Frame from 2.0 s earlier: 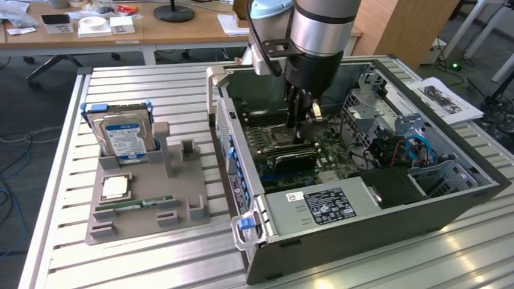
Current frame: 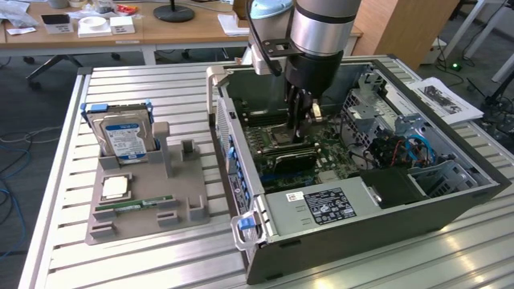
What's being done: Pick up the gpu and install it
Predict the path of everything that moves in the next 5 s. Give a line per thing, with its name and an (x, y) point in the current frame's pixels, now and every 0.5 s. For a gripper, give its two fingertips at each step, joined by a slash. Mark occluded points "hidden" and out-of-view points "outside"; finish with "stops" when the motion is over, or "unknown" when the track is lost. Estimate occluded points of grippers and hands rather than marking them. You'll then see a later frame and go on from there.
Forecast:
gripper: (291, 129)/(296, 143) (292, 133)/(295, 139) (293, 136)/(293, 136) (293, 136)/(293, 136) (293, 138)/(293, 139) (292, 142)/(292, 142) (291, 145)/(291, 145) stops

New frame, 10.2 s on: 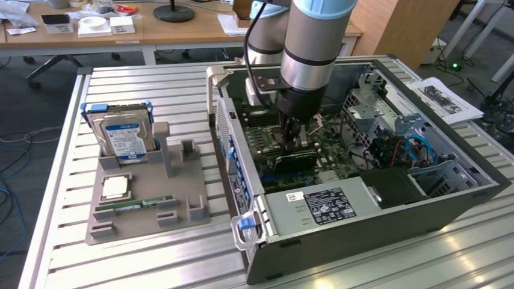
gripper: (285, 153)/(285, 154) (285, 154)/(285, 154) (285, 154)/(285, 154) (284, 154)/(284, 154) (284, 155)/(284, 155) (284, 155)/(284, 155) (284, 155)/(284, 155) (284, 155)/(284, 155) (285, 150)/(285, 151) (287, 145)/(287, 145) (289, 137)/(289, 137)

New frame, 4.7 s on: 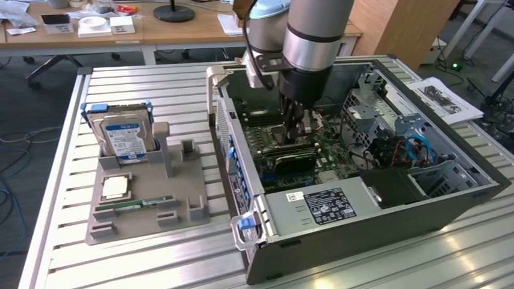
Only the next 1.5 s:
gripper: (288, 142)/(288, 142) (290, 134)/(290, 134) (292, 127)/(292, 127) (294, 120)/(294, 120)

